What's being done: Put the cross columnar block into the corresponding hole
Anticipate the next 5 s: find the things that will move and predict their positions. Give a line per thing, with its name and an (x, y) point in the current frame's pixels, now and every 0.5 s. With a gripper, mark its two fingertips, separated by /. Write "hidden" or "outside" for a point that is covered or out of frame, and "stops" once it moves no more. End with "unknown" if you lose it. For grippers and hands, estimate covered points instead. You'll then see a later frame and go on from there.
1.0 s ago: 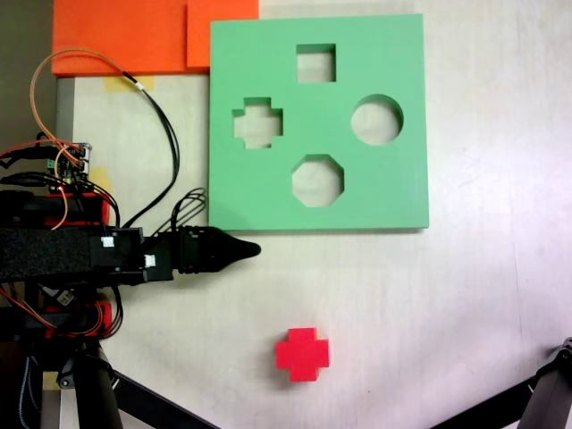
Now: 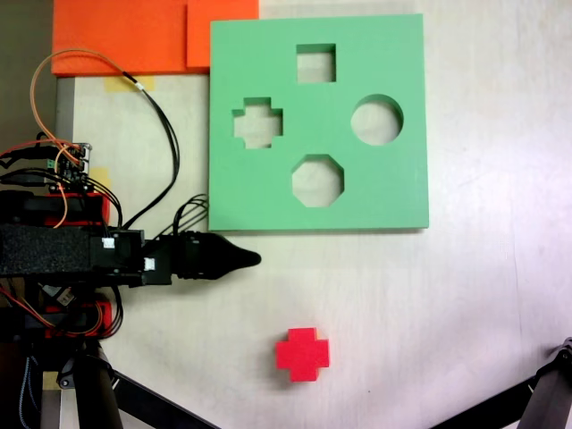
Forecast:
red cross-shaped block: (303, 354) (303, 354) (303, 354) (303, 354) (303, 354) (303, 354) (300, 350) (288, 332) (289, 246) (265, 175) (250, 117)
black robot gripper: (257, 258)/(259, 259) (234, 288)/(234, 333) (255, 303)/(252, 360) (275, 319)/(270, 386) (293, 331)/(287, 405) (302, 330)/(299, 396) (300, 326)/(297, 377) (288, 304)/(282, 359) (286, 217)/(278, 273) (264, 145)/(255, 200) (251, 87)/(240, 142)

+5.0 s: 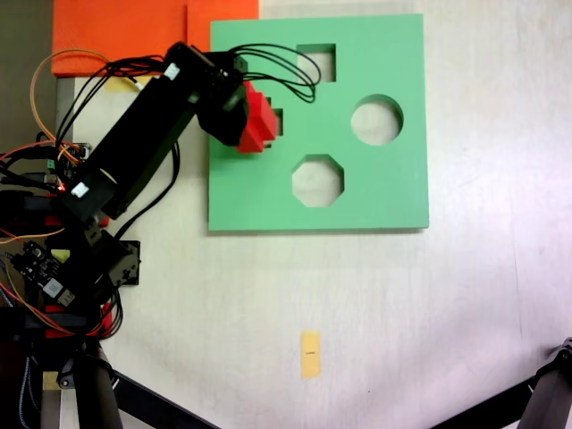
black robot gripper: (251, 87)/(240, 142) (249, 86)/(240, 141) (252, 83)/(244, 137) (254, 81)/(248, 132) (256, 82)/(251, 134) (256, 83)/(248, 144) (260, 98)/(274, 155) (285, 188)/(301, 206) (269, 251)/(280, 256) (260, 261)/(265, 262) (258, 261)/(260, 261)

